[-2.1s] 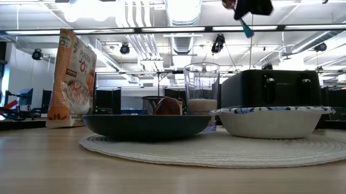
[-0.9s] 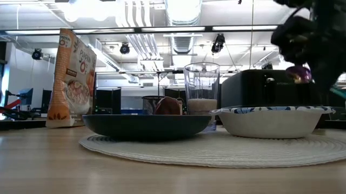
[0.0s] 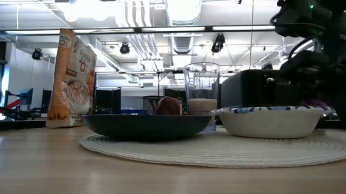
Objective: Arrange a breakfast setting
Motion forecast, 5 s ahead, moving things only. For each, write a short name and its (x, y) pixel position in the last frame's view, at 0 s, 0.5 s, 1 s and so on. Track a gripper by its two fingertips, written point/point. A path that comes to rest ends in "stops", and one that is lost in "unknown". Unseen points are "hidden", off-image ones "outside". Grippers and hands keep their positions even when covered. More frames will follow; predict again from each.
iridescent metal spoon: (330, 113) (331, 130) (328, 132) (325, 133) stops
white paper bowl with blue rim: (271, 122) (271, 122) (267, 122) (263, 122) (260, 122) stops
robot's right gripper: outside outside (329, 136)/(330, 136) (321, 133)/(332, 136) (325, 101)/(333, 105) outside outside outside outside (301, 23)/(297, 27) (316, 40)/(312, 44)

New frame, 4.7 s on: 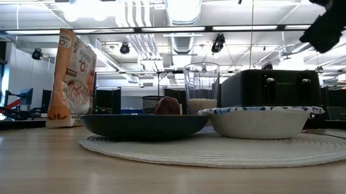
robot's left gripper: outside (118, 2)/outside (124, 6)/outside (129, 9)/outside (135, 8)/outside (150, 17)/(148, 8) (126, 47)/(119, 43) (105, 49)/(96, 43) (100, 54)/(94, 48) (100, 52)/(93, 46) (88, 62)/(77, 58)
robot's right gripper: (305, 33)/(302, 37) (319, 33)/(314, 38) (321, 51)/(315, 56) (307, 50)/(303, 54) (335, 9)/(325, 14) (335, 15)/(326, 21) stops

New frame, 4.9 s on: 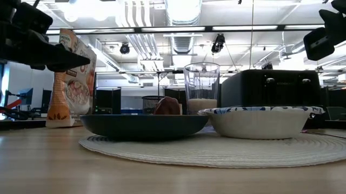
robot's left gripper: (89, 62)/(79, 58) (84, 58)/(73, 53) (82, 43)/(71, 35) stops

